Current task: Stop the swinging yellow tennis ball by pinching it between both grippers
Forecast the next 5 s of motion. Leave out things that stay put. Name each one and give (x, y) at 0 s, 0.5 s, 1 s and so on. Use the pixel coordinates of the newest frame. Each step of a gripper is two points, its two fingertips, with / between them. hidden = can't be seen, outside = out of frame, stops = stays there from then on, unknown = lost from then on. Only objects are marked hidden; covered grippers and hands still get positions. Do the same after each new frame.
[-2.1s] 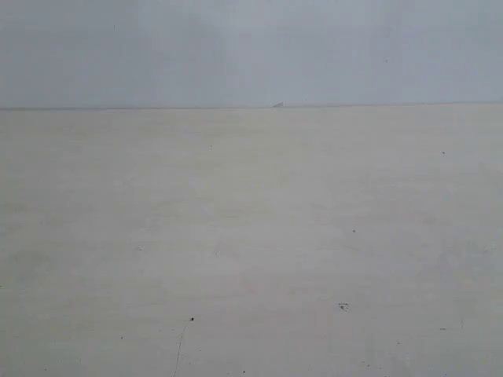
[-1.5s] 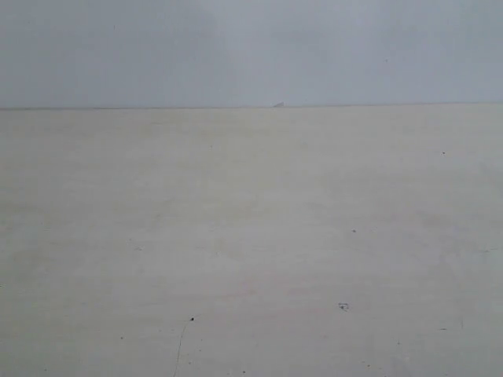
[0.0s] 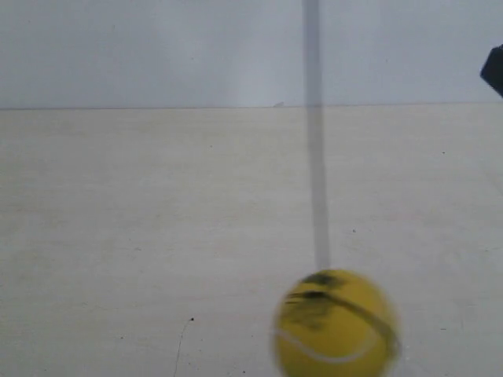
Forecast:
yellow tennis ball: (336, 329) (384, 245) (129, 287) (52, 326) (38, 356) (116, 317) (277, 217) (239, 273) (257, 298) (275, 322) (193, 299)
robot's left gripper: outside (51, 163)/(55, 166) (74, 184)/(77, 187) (94, 204)/(96, 208) (110, 212)/(112, 216) (128, 228)/(129, 232) (137, 224)/(138, 229) (139, 229)/(140, 234) (147, 242)/(148, 247) (158, 255)/(159, 260) (160, 265)/(161, 270)
robot's right gripper: (470, 62)/(470, 62) (437, 113)/(437, 113) (404, 148)/(404, 148) (364, 180)/(364, 180) (360, 178)/(360, 178) (355, 178)/(355, 178) (329, 206)/(329, 206) (295, 228)/(295, 228) (299, 222)/(299, 222) (296, 233)/(296, 233) (295, 246)/(295, 246)

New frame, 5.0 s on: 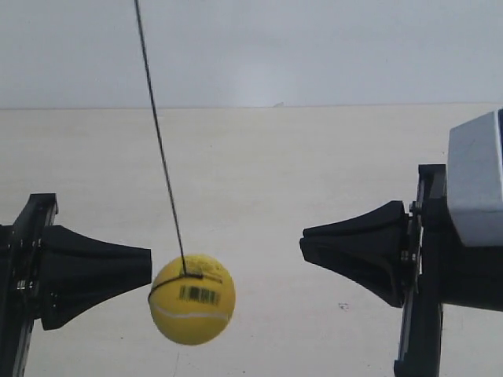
yellow tennis ball: (193, 299) (194, 287) (196, 274) (197, 312) (200, 342) (209, 342) (218, 342) (205, 331) (188, 321) (190, 322) (192, 322)
robot's left gripper: (160, 265)/(161, 270) (160, 272)/(161, 278) (160, 296)/(160, 302) (160, 284)/(160, 289) (161, 285)/(161, 291) (161, 285)/(161, 291) (161, 285)/(161, 291) (162, 286)/(162, 292) (165, 297)/(165, 303) stops
robot's right gripper: (295, 246)/(295, 246) (269, 269)/(269, 269) (264, 281)/(264, 281) (258, 284)/(258, 284) (229, 304)/(229, 304) (229, 303)/(229, 303) (229, 303)/(229, 303) (227, 300)/(227, 300) stops

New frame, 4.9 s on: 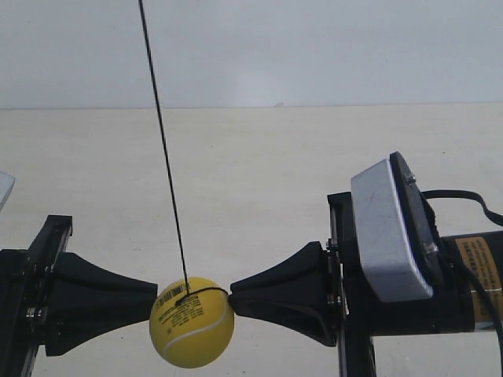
yellow tennis ball: (192, 322) (193, 322) (194, 319) (195, 311) (196, 304) (196, 304) (200, 319) (185, 300) (194, 335) (192, 345) (194, 338)
robot's left gripper: (165, 300)/(165, 305) (165, 300)/(165, 306) (165, 300)/(165, 305) (167, 277)/(167, 283) (166, 277)/(166, 282) (138, 245)/(140, 250) (60, 151)/(63, 154) outside outside outside outside
robot's right gripper: (226, 300)/(226, 300) (226, 300)/(226, 300) (228, 290)/(228, 290) (232, 279)/(232, 279) (254, 258)/(254, 258) (278, 240)/(278, 240) (293, 123)/(293, 123) (374, 25)/(374, 25) (463, 95)/(463, 95) (423, 177)/(423, 177) (423, 177)/(423, 177)

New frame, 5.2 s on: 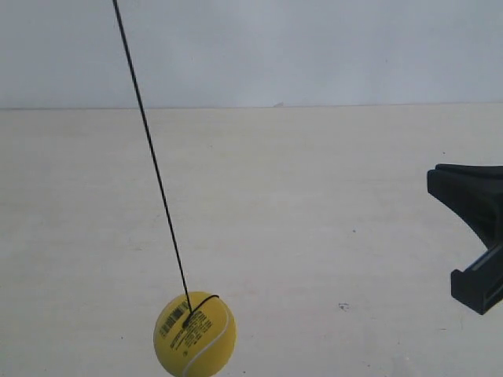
yellow tennis ball: (195, 335) (189, 359) (179, 353) (142, 361) (105, 364) (132, 343) (159, 321) (171, 316) (167, 336) (172, 325) hidden
robot's right gripper: (423, 177)/(423, 177) (480, 166)/(480, 166) outside outside outside outside outside stops

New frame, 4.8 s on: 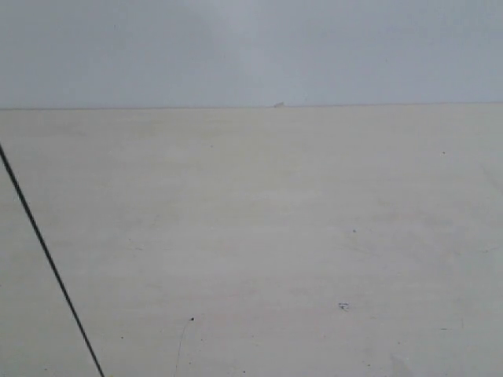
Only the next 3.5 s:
yellow tennis ball: hidden (174, 331) (138, 330) (119, 325) (127, 316) (124, 286) (116, 243) (108, 208)

